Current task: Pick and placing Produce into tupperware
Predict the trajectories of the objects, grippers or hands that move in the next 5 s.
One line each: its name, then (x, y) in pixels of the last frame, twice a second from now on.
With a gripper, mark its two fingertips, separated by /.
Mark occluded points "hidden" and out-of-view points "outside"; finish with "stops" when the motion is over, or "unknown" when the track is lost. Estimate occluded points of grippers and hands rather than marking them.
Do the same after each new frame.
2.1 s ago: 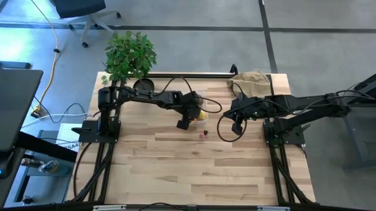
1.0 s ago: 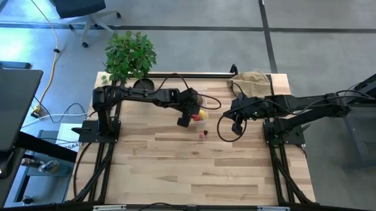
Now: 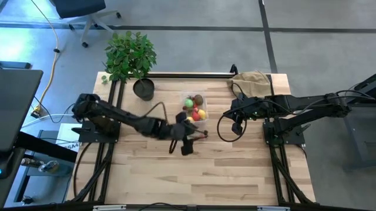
small pink fruit: (202, 135) (202, 135) (202, 135) (202, 136) (202, 137) (202, 137) (202, 138) (202, 138) (203, 139) (204, 139) (200, 121)
robot's left gripper: (198, 127)/(200, 137) (202, 134)/(206, 142) (200, 133)/(205, 140) (200, 132)/(205, 140) (202, 131)/(206, 138) (202, 133)/(206, 140) (201, 133)/(205, 140) (202, 135)/(204, 139) (203, 135)/(204, 139) (206, 137)/(207, 141) (202, 122)/(204, 126)

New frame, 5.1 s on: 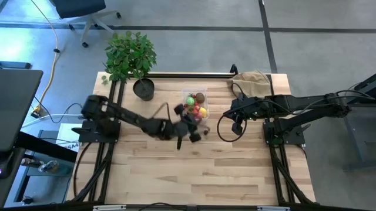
small pink fruit: (199, 117) hidden hidden hidden hidden hidden hidden (187, 112) stops
robot's left gripper: (200, 115)/(202, 119) (191, 106)/(192, 110) (193, 110)/(194, 114) (193, 110)/(193, 114) (192, 109)/(193, 115) (197, 109)/(198, 114) (200, 123)/(200, 127) (208, 134)/(208, 138) (208, 133)/(209, 137) (206, 129)/(208, 137) (206, 128)/(208, 137)

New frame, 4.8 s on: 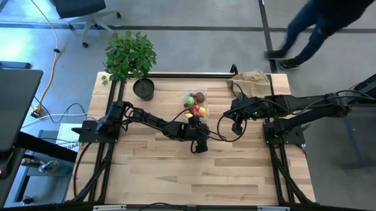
robot's left gripper: (206, 129)/(208, 137) (207, 128)/(209, 137) (207, 129)/(209, 137) (206, 132)/(208, 140) (206, 132)/(208, 139) (208, 133)/(209, 138) (207, 133)/(208, 138) (208, 133)/(208, 137) (208, 133)/(209, 137) (213, 133)/(214, 137) (207, 107)/(208, 111)

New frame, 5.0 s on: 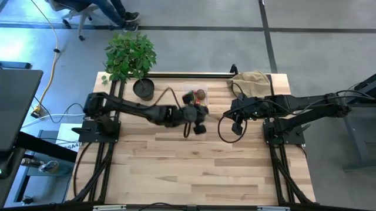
robot's left gripper: (207, 107)/(208, 111) (200, 102)/(200, 106) (198, 109)/(199, 112) (198, 107)/(199, 113) (201, 106)/(202, 111) (199, 109)/(200, 112) (189, 111)/(189, 111) (164, 100)/(164, 100) (145, 95)/(145, 95) (125, 92)/(125, 92) (120, 94)/(120, 94)

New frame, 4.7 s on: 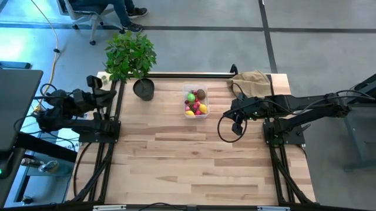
robot's left gripper: (118, 92)/(118, 92) (128, 98)/(128, 98) (140, 110)/(140, 110) (144, 115)/(144, 115) stops
robot's right gripper: (223, 115)/(223, 114) (223, 115)/(223, 114) (223, 115)/(223, 114) (223, 115)/(223, 114) (222, 111)/(222, 110) (217, 89)/(217, 88) (267, 73)/(267, 73) (263, 81)/(263, 81) (250, 92)/(250, 92) (262, 88)/(262, 88) (264, 89)/(264, 89)

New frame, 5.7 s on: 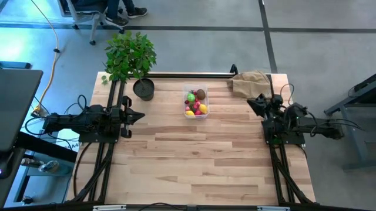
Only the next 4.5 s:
robot's right gripper: (247, 100)/(247, 100) (241, 105)/(241, 105) (237, 111)/(237, 111) stops

